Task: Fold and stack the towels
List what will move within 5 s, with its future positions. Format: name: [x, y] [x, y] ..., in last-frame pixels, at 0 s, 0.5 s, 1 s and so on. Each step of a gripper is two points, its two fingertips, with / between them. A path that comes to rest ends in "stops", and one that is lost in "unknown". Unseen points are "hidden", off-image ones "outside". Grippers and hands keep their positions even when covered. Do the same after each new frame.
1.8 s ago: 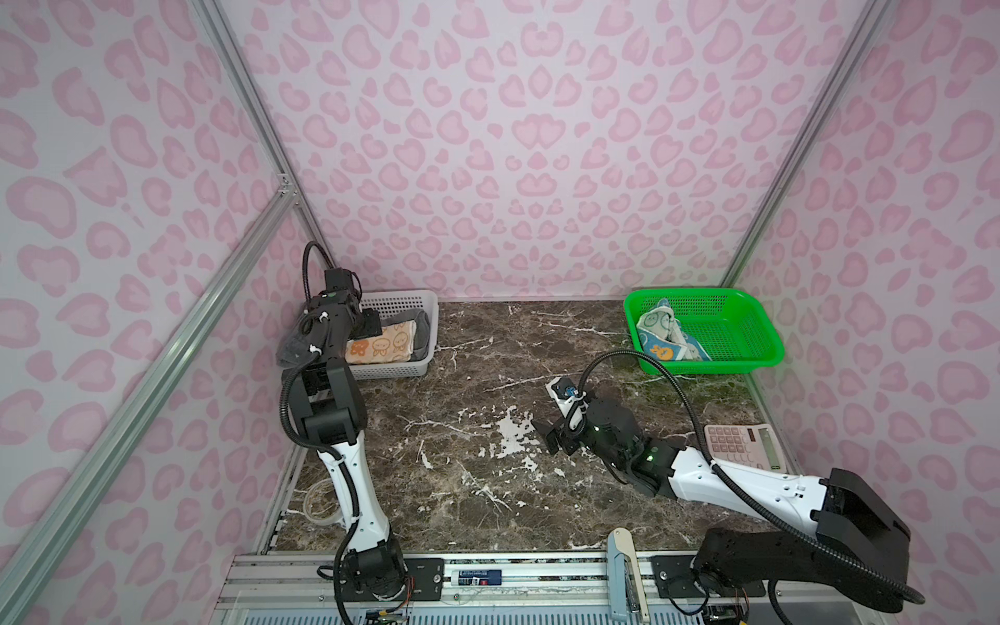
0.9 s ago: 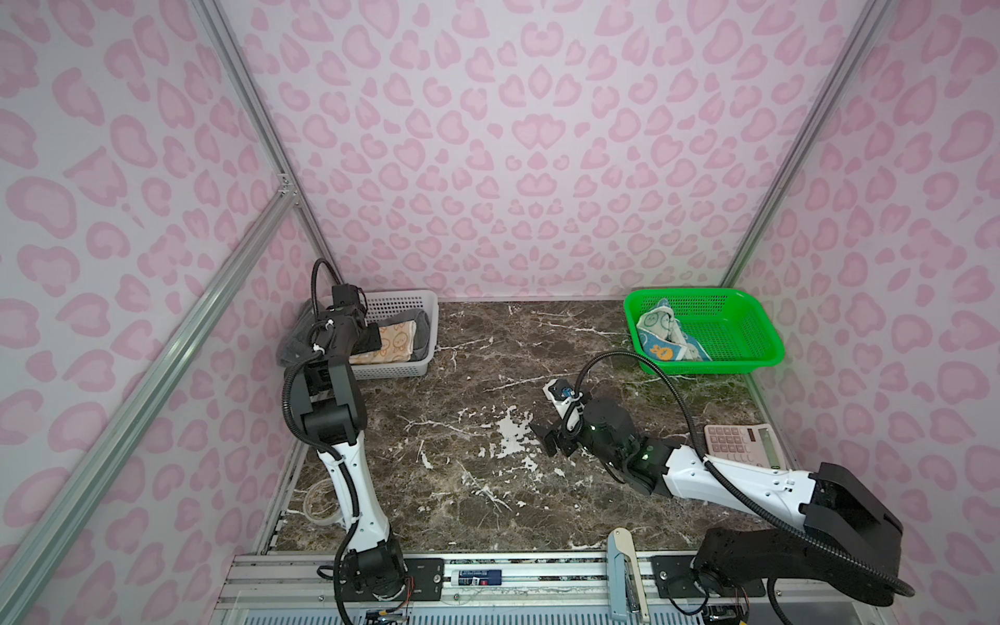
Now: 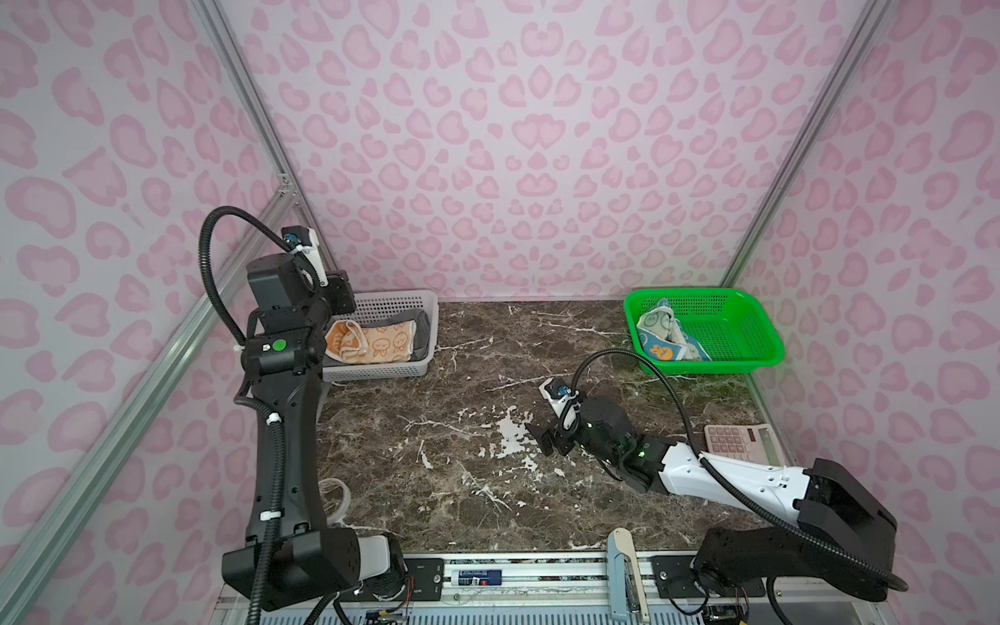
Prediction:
left gripper: [350, 311]/[347, 292] [397, 369]/[397, 347] [395, 333]/[395, 317] [387, 336]/[387, 323] [379, 340]/[379, 329] [370, 344]/[370, 334] [358, 339]/[358, 334] [356, 339]/[356, 334] [363, 338]/[363, 333] [379, 346]/[379, 338] [386, 340]/[386, 328]
right gripper: [545, 453]/[527, 427] [553, 436]/[534, 406] [555, 438]/[536, 409] [558, 435]/[541, 407] [561, 432]/[545, 405] [564, 430]/[550, 403] [562, 430]/[548, 403] stops

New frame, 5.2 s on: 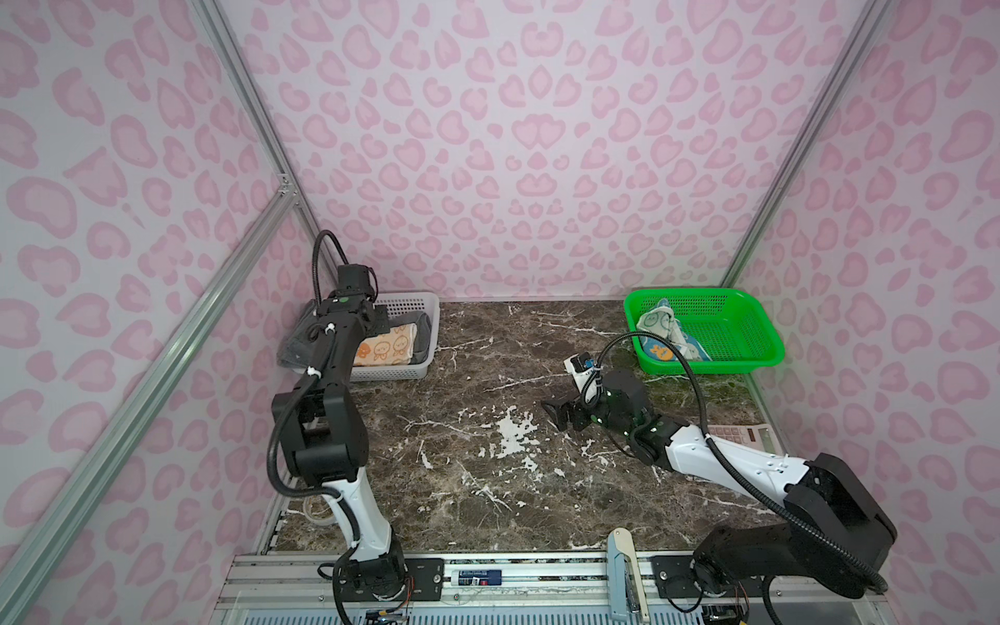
blue rabbit-print towel: [669, 334] [669, 334] [669, 334] [669, 334] [671, 333] [658, 325] [587, 352] [567, 417] [570, 411] [562, 398] [555, 385]
left gripper: [384, 333]/[384, 319] [393, 359]/[393, 340] [427, 398]/[427, 377] [464, 415]/[466, 396] [492, 409]/[494, 390] [510, 396]/[512, 377] [511, 389]/[514, 370] [508, 395]/[510, 377] [516, 396]/[517, 378] [516, 401]/[516, 383] [516, 405]/[516, 388]
right gripper: [558, 430]/[541, 402] [559, 426]/[541, 398] [591, 377]/[582, 353] [641, 344]/[638, 325] [658, 335]/[657, 323] [653, 326]/[653, 319] [592, 350]/[591, 345] [587, 399]/[584, 391] [590, 408]/[585, 397] [577, 400]/[573, 391] [564, 392]/[560, 384]

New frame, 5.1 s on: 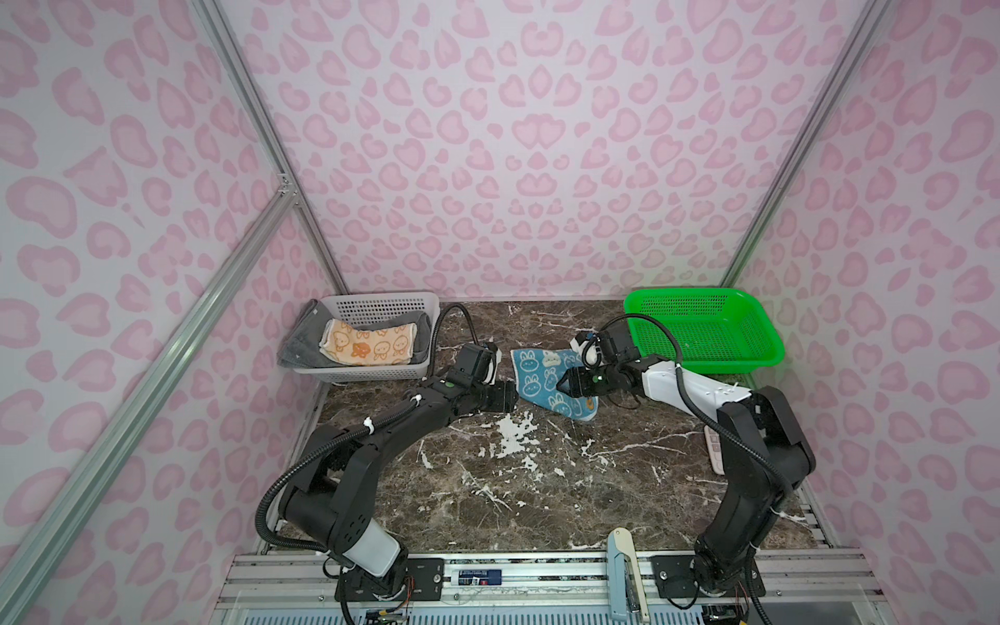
blue rabbit-print towel: [553, 383] [575, 398] [584, 402] [590, 403] [596, 404] [598, 406] [570, 399] [534, 389] [532, 389] [531, 386] [527, 380]
left gripper: [516, 406]/[516, 389] [540, 406]/[540, 392] [541, 405]/[541, 391] [537, 403]/[537, 389] [538, 400]/[538, 387] [565, 392]/[564, 383] [528, 384]/[527, 377] [494, 384]/[494, 377] [500, 382]/[497, 370] [502, 404]/[499, 390] [545, 414]/[547, 400]
right gripper: [561, 391]/[558, 383] [591, 411]/[588, 401] [604, 416]/[598, 403] [613, 416]/[603, 400] [620, 416]/[607, 399] [616, 417]/[605, 401] [619, 416]/[608, 400] [620, 420]/[611, 406] [593, 414]/[589, 405] [580, 402]/[578, 397] [564, 369]/[562, 364]

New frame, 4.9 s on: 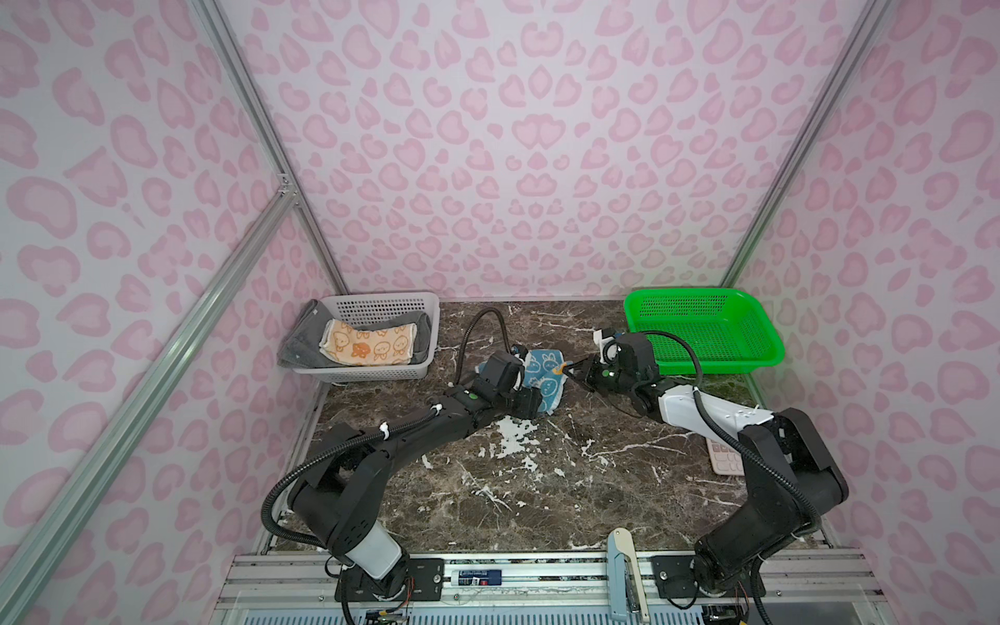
blue rabbit-print towel: [528, 381] [520, 375] [523, 366] [544, 367] [544, 366] [548, 369] [551, 370] [554, 371] [552, 375] [543, 383] [543, 379]
left gripper: [539, 413]/[541, 398] [570, 420]/[572, 405] [556, 398]/[558, 386] [527, 398]/[528, 384] [548, 406]/[550, 392] [525, 384]/[528, 367] [529, 388]/[534, 372] [533, 392]/[539, 377] [534, 390]/[541, 377] [529, 380]/[539, 370] [524, 375]/[528, 363]
right gripper: [564, 372]/[562, 367] [564, 356]/[562, 352] [573, 353]/[572, 348] [583, 356]/[581, 352] [584, 358]/[583, 353] [587, 364]/[586, 359] [589, 369]/[588, 365] [591, 375]/[590, 370] [591, 382]/[589, 377] stops

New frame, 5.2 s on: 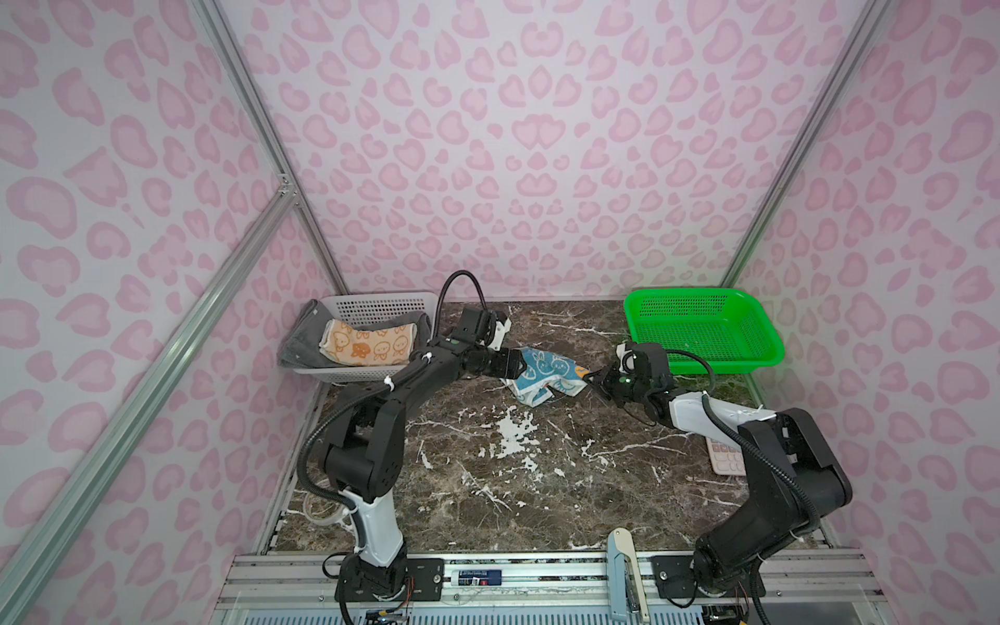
left gripper: [522, 373]/[522, 361] [530, 384]/[527, 373] [529, 383]/[526, 373] [528, 382]/[525, 373] [527, 383]/[524, 376] [525, 374]/[522, 368] [520, 338]/[518, 333] [502, 337]/[501, 333] [502, 307]/[501, 302] [503, 318]/[502, 314] [502, 366]/[501, 362]
right gripper: [584, 380]/[583, 375] [584, 380]/[583, 375] [586, 380]/[584, 376] [587, 381]/[585, 376] [588, 382]/[587, 377] [594, 376]/[593, 372] [609, 357]/[609, 352] [632, 347]/[634, 342] [609, 310]/[609, 306] [590, 325]/[590, 320] [581, 381]/[581, 376]

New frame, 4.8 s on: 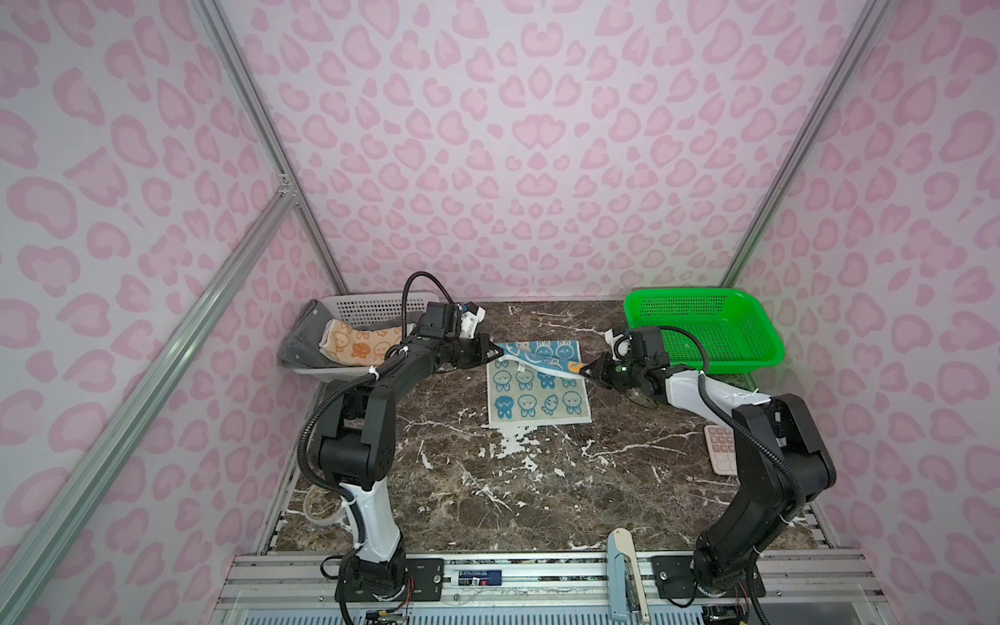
left gripper: [503, 353]/[502, 350] [500, 391]/[498, 386] [500, 402]/[498, 398] [498, 406]/[494, 395] [497, 359]/[495, 350] [496, 354]/[495, 345] [495, 349]/[494, 341] [495, 349]/[495, 343] [495, 350]/[495, 346] [498, 356]/[497, 352] [500, 359]/[498, 355]
right gripper: [581, 372]/[581, 367] [581, 398]/[581, 394] [579, 416]/[579, 411] [592, 418]/[590, 408] [584, 380]/[582, 371] [580, 367]/[578, 358] [576, 353]/[573, 345] [578, 354]/[576, 348] [581, 357]/[580, 352] [584, 366]/[583, 361] [586, 370]/[584, 366]

